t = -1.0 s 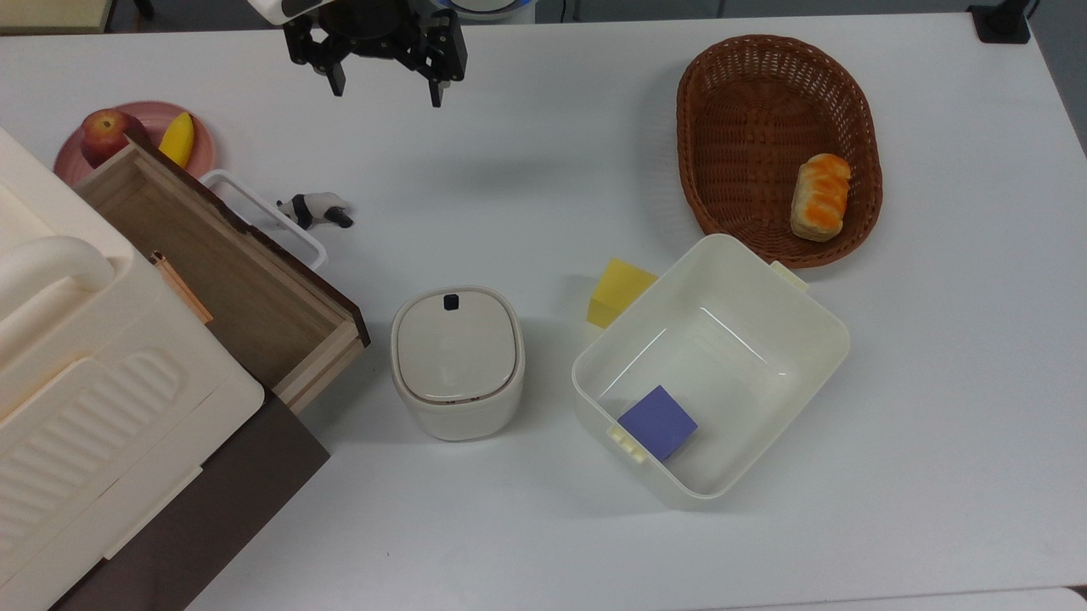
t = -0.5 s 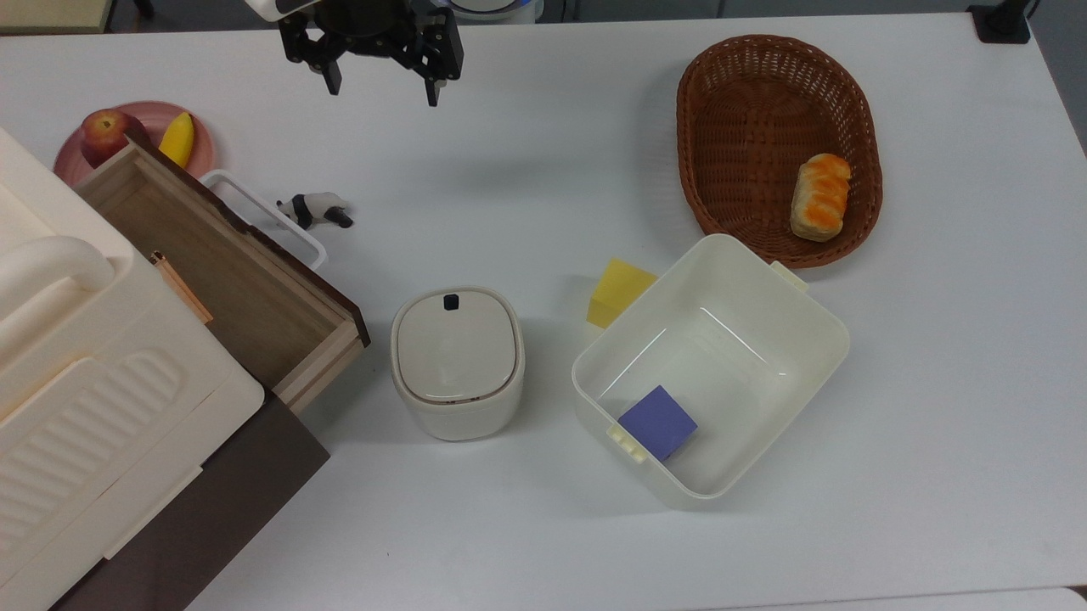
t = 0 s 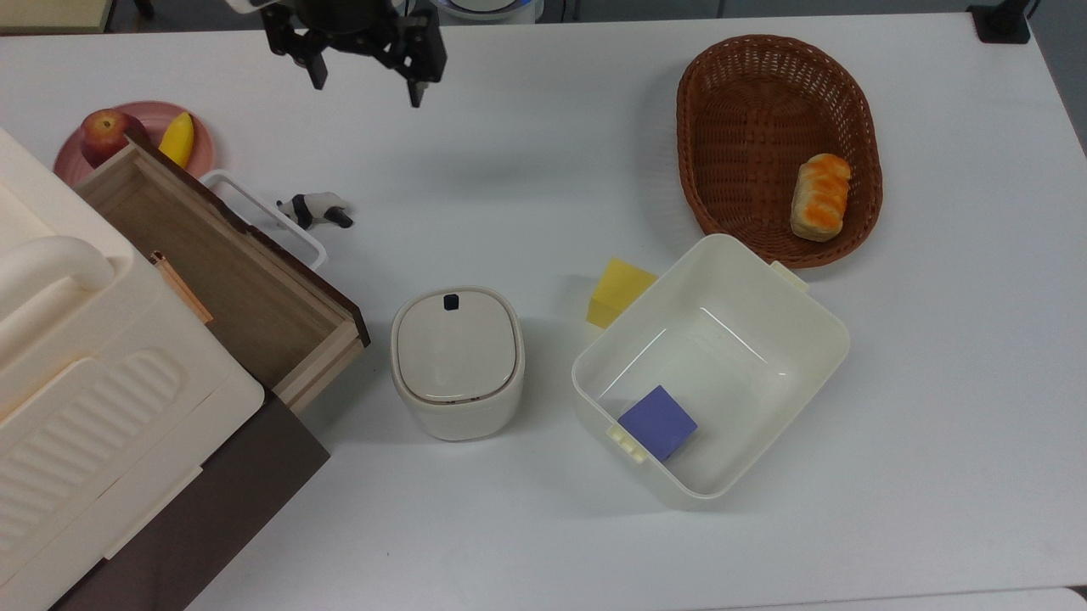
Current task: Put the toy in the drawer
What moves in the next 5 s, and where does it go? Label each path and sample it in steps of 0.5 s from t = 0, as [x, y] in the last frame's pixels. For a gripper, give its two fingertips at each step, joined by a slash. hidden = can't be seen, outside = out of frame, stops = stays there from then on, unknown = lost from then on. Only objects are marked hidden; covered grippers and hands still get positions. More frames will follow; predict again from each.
black and white toy animal: [316, 210] [316, 210] [316, 210] [316, 210] [316, 210] [300, 198] [282, 158] [205, 188] [183, 247] [187, 278] [187, 278]
gripper: [323, 81]/[411, 97] [273, 62]/[341, 102] [263, 66]/[312, 120] [274, 124]/[309, 180] [291, 171]/[319, 222] [282, 194]/[296, 218] [272, 123]/[288, 148] [167, 181]/[177, 209] [162, 220]/[175, 263] [161, 207]/[182, 266] [256, 165]/[310, 226]

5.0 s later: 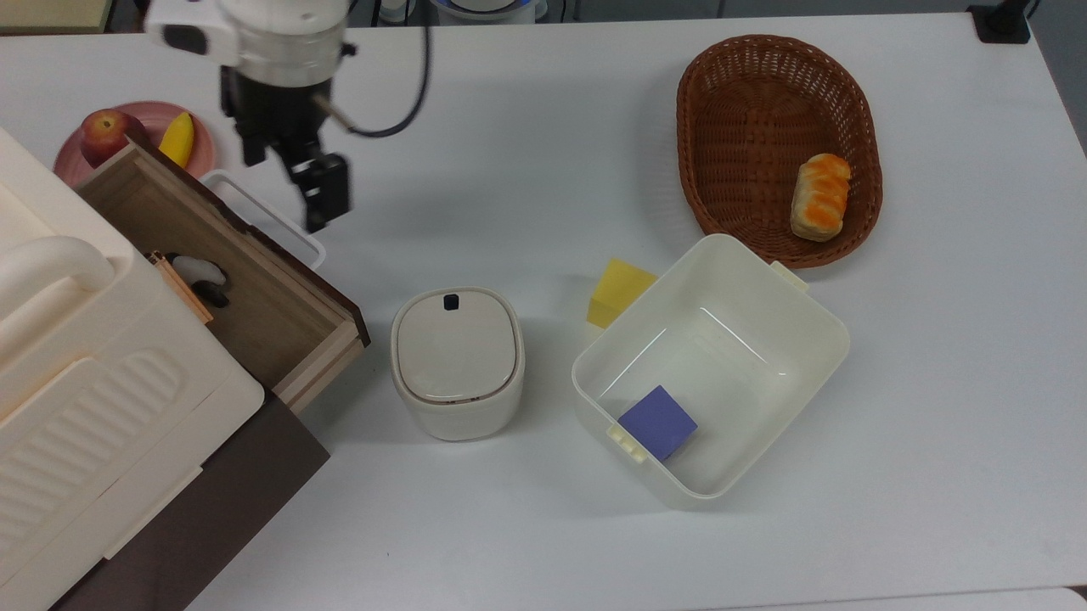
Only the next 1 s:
gripper: [253, 166]/[306, 228] [341, 145]/[429, 163] [350, 126]/[442, 134]

